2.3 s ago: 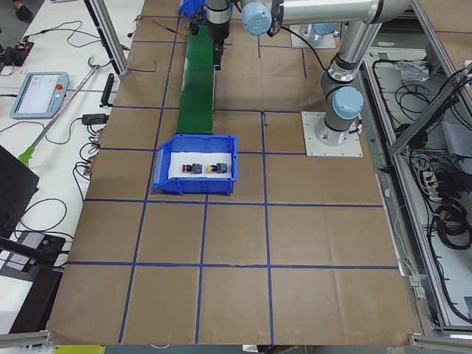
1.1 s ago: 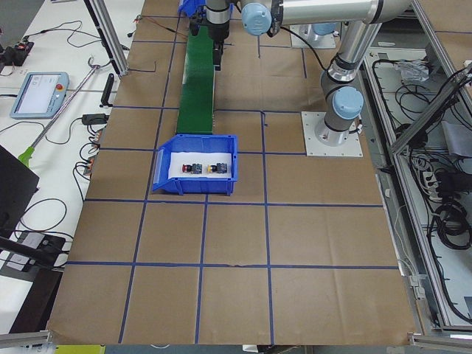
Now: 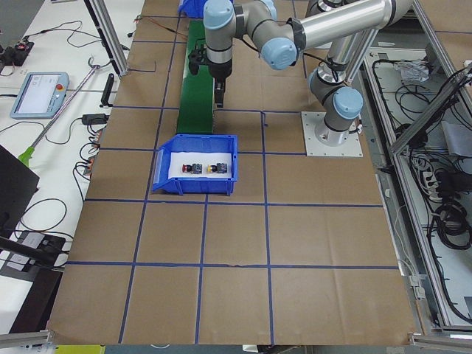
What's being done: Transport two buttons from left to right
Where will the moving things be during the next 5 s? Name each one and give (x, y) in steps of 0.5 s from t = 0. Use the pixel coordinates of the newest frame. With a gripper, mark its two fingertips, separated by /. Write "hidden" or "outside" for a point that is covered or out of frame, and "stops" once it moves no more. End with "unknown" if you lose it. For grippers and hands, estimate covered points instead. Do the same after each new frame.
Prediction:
yellow-capped push button: (217, 168) (217, 168) (217, 168) (217, 168) (217, 168) (217, 168) (217, 168) (217, 168) (217, 168) (215, 164) (216, 147)
robot's left gripper: (220, 105)/(222, 88) (229, 143)/(229, 122) (219, 159)/(219, 139) (218, 169)/(218, 150) (219, 173)/(220, 155) (218, 176)/(219, 157) (218, 175)/(219, 159) (218, 173)/(219, 162) (219, 172)/(219, 164) (216, 169)/(216, 161) (219, 150)/(220, 142)

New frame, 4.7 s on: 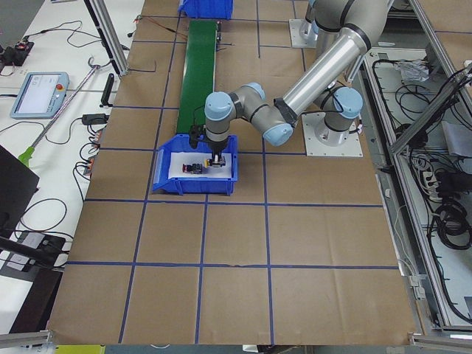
yellow-capped push button: (215, 162) (217, 139) (213, 118) (204, 99) (198, 89) (195, 98) (194, 104) (196, 104) (196, 101) (196, 97) (196, 94)
robot's left gripper: (216, 165)/(217, 157) (220, 143)/(221, 134) (213, 116)/(215, 108) (206, 92)/(208, 84) (197, 92)/(199, 86) (192, 104)/(194, 97) (196, 109)/(198, 102) (192, 105)/(195, 92) (188, 85)/(192, 70) (181, 99)/(185, 80) (177, 136)/(181, 116)

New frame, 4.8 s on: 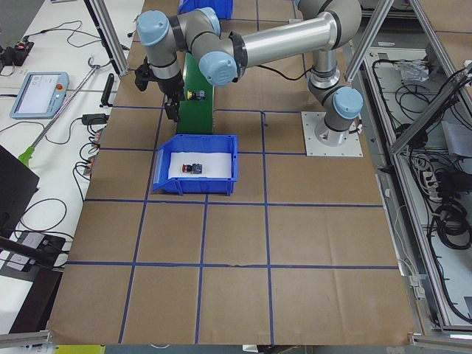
yellow-capped push button: (196, 95) (196, 92) (197, 88) (197, 84) (197, 82) (197, 79) (198, 76) (198, 73) (198, 70) (198, 67) (199, 65)
red-capped push button: (192, 169) (192, 169) (192, 169) (192, 169) (192, 169) (192, 170) (192, 170) (190, 160) (189, 145) (188, 123) (189, 109)
robot's left gripper: (178, 122)/(182, 102) (177, 146)/(182, 125) (180, 158)/(185, 139) (186, 168)/(190, 149) (188, 174)/(192, 156) (190, 176)/(193, 159) (192, 176)/(193, 168) (189, 170)/(190, 161) (189, 151)/(190, 142) (189, 132)/(190, 124) (188, 102)/(189, 94)

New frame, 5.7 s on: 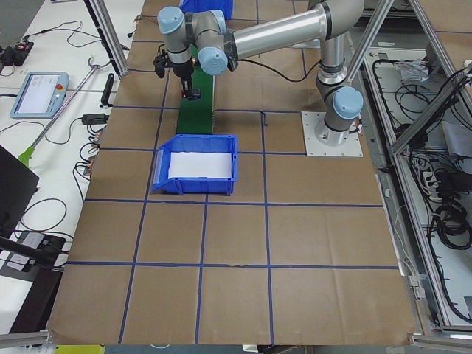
yellow-capped push button: (199, 61) hidden hidden hidden hidden hidden hidden (200, 45) (200, 42) stops
red-capped push button: (191, 94) (192, 107) (194, 110) (196, 112) (197, 112) (198, 109) (198, 106) (198, 103) (198, 101) (199, 98) (199, 96)
robot's left gripper: (191, 100)/(191, 93) (192, 112)/(191, 105) (195, 117)/(194, 111) (198, 119)/(197, 112) (191, 118)/(189, 103) (192, 103)/(191, 87) (205, 73)/(205, 58) (217, 66)/(217, 51) stops
robot's right gripper: outside outside outside outside outside (210, 7)/outside (200, 20)/(202, 12) (199, 29)/(201, 21) (200, 35)/(203, 27) (200, 40)/(202, 32) (201, 43)/(203, 36)

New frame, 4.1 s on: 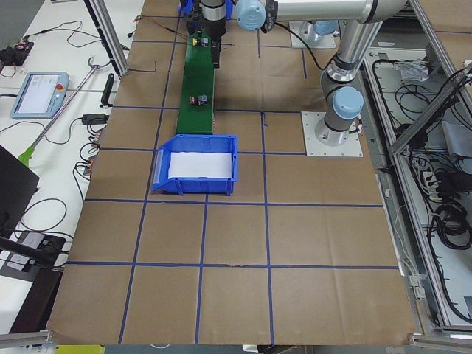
red-capped push button: (198, 100) (199, 98) (199, 95) (199, 92) (199, 90) (200, 87) (200, 85) (200, 82) (200, 78) (201, 75) (201, 72)
robot's right gripper: (200, 36)/(203, 28) (200, 41)/(203, 33) (201, 43)/(203, 36) (199, 37)/(200, 33) (193, 0)/outside outside outside (219, 1)/outside (220, 4)/(220, 0) (219, 4)/outside outside

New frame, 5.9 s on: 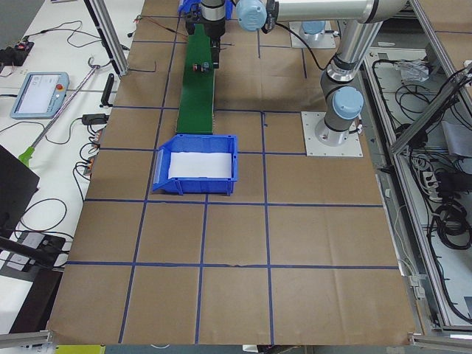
red-capped push button: (201, 67) (201, 64) (201, 61) (201, 59) (201, 56) (201, 53) (202, 51) (202, 48) (202, 46) (203, 43) (203, 40)
robot's right gripper: outside outside outside (198, 1)/outside (199, 2)/outside (199, 4)/outside (199, 9)/outside (199, 16)/(199, 8) (201, 26)/(201, 18) (200, 30)/(201, 22) (201, 32)/(202, 24)

